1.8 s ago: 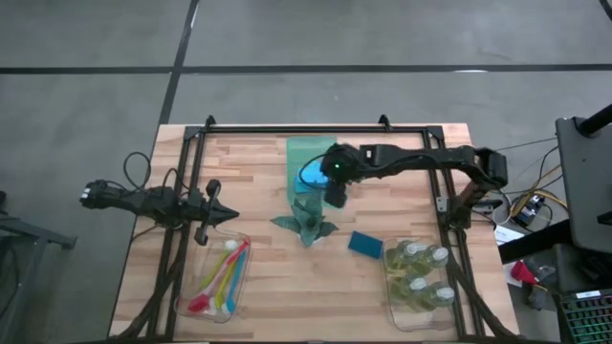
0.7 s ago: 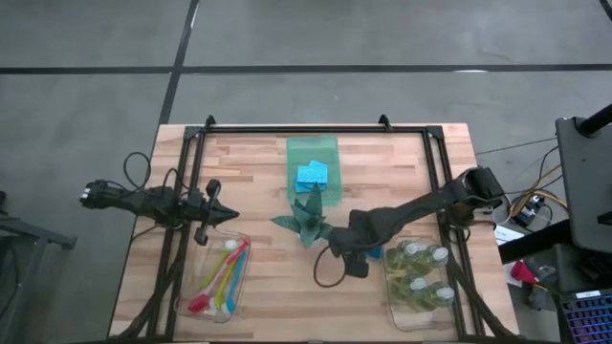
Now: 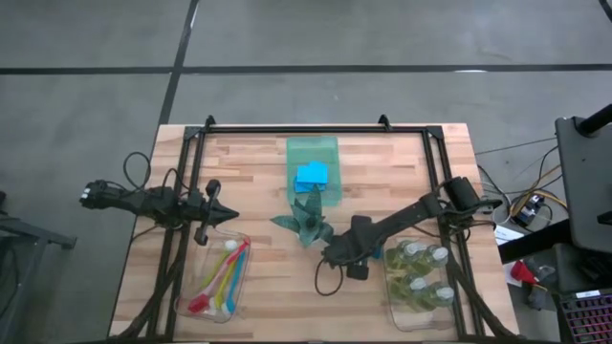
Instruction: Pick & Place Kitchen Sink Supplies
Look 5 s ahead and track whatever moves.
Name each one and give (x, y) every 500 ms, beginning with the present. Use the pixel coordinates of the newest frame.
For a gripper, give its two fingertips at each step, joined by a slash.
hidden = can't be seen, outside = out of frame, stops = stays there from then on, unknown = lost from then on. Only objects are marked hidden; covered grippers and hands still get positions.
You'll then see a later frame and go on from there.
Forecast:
dark blue sponge: (365, 245) hidden hidden hidden (333, 169) (312, 159) (313, 164) (311, 174) stops
robot's right gripper: (358, 254)/(359, 241) (358, 244)/(358, 240) (362, 239)/(362, 239) (359, 215)/(359, 215) (325, 171)/(325, 171) (306, 162)/(306, 162) (307, 167)/(307, 167) (308, 177)/(308, 174) (309, 171)/(311, 161) (324, 171)/(324, 171) (361, 171)/(361, 171)

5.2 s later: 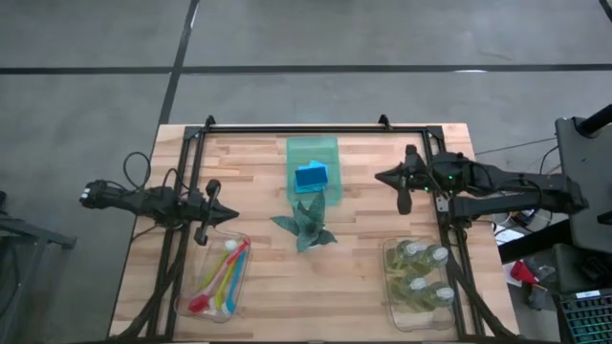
robot's right gripper: (373, 175)/(373, 175) (381, 183)/(381, 183) (390, 189)/(390, 189) (388, 193)/(388, 193) (382, 199)/(382, 199) stops

